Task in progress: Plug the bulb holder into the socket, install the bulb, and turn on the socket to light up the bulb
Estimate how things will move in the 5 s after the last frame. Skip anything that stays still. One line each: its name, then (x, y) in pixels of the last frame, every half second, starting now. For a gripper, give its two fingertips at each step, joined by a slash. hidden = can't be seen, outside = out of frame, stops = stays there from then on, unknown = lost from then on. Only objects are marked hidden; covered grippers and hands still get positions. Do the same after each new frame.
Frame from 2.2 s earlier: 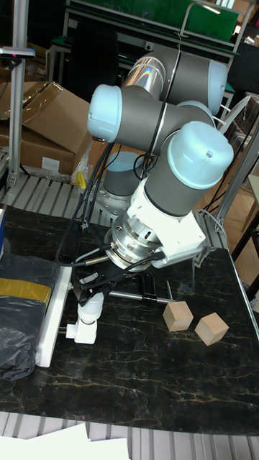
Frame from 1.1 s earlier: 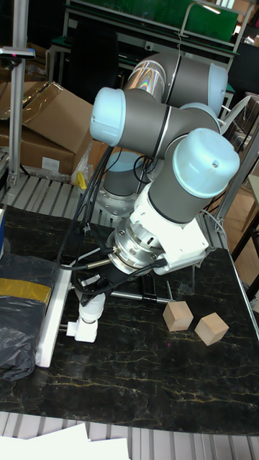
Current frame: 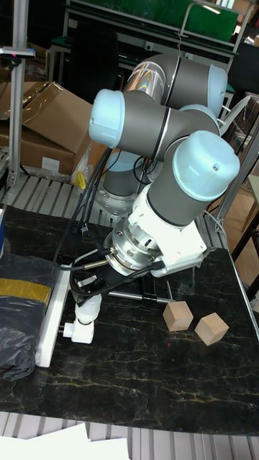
black two-finger gripper: (80, 306)/(97, 300) (80, 307)/(97, 301) (80, 308)/(97, 302) (80, 309)/(97, 302) (79, 309)/(96, 303) (79, 310)/(96, 303) (79, 310)/(96, 303) (79, 310)/(96, 301) (79, 309)/(97, 299) (80, 309)/(98, 297) (106, 307)/(122, 294)

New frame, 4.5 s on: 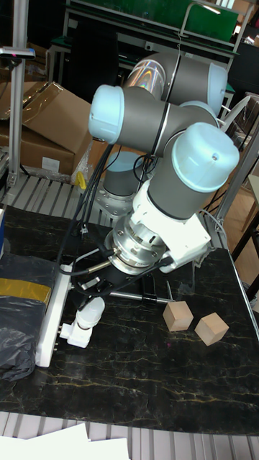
white light bulb: (90, 311) (90, 311) (90, 311) (90, 311) (90, 311) (90, 311) (90, 311) (89, 310) (88, 311) (85, 310) (83, 307)
black two-finger gripper: (80, 309)/(98, 297) (106, 307)/(122, 294) (133, 306)/(147, 291) (125, 320)/(135, 305) (115, 338)/(121, 323) (105, 338)/(110, 325) (94, 335)/(101, 324) (93, 335)/(100, 324) (92, 336)/(98, 324) (91, 335)/(97, 323) (90, 331)/(96, 320)

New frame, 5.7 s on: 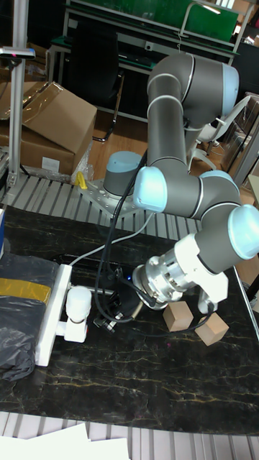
white light bulb: (79, 304) (80, 305) (82, 307) stops
black two-finger gripper: (90, 327)/(96, 316) (103, 320)/(111, 307) (117, 313)/(126, 297) (118, 309)/(127, 291) (106, 306)/(114, 286) (95, 304)/(102, 283) (90, 309)/(96, 287) (87, 312)/(93, 291) (84, 315)/(90, 295) (81, 318)/(87, 299) (80, 318)/(87, 300)

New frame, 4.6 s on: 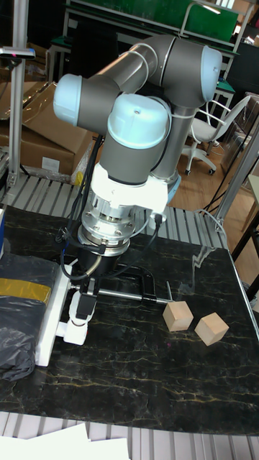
black two-finger gripper: (81, 318)/(87, 299) (80, 318)/(87, 300) (79, 318)/(86, 301) (78, 318)/(87, 301) (78, 317)/(88, 301) (77, 316)/(89, 301) (77, 315)/(89, 300) (76, 315)/(90, 300) (74, 314)/(91, 300) (73, 314)/(92, 300) (72, 312)/(92, 300)

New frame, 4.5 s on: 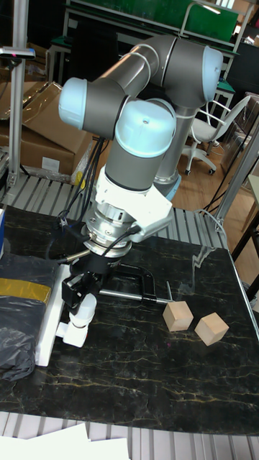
black two-finger gripper: (73, 314)/(92, 300) (72, 312)/(92, 300) (71, 311)/(92, 300) (73, 309)/(95, 298) (77, 305)/(100, 292) (92, 310)/(111, 298) (114, 321)/(124, 312) (118, 332)/(123, 325) (106, 340)/(110, 335) (97, 341)/(100, 336) (89, 340)/(92, 335)

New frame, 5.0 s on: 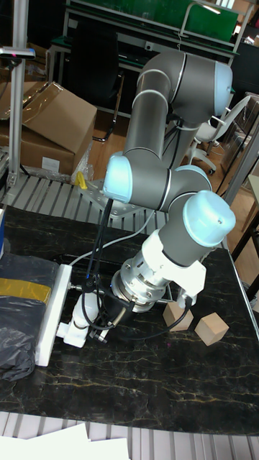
white light bulb: (87, 310) (84, 308) (81, 306) (82, 306) stops
black two-finger gripper: (89, 340)/(92, 335) (87, 338)/(91, 333) (86, 335)/(89, 330) (93, 330)/(96, 325) (101, 323)/(104, 318) (109, 316)/(112, 312) (110, 305)/(113, 300) (111, 290)/(114, 286) (110, 285)/(114, 281) (109, 287)/(112, 283) (107, 286)/(110, 282)

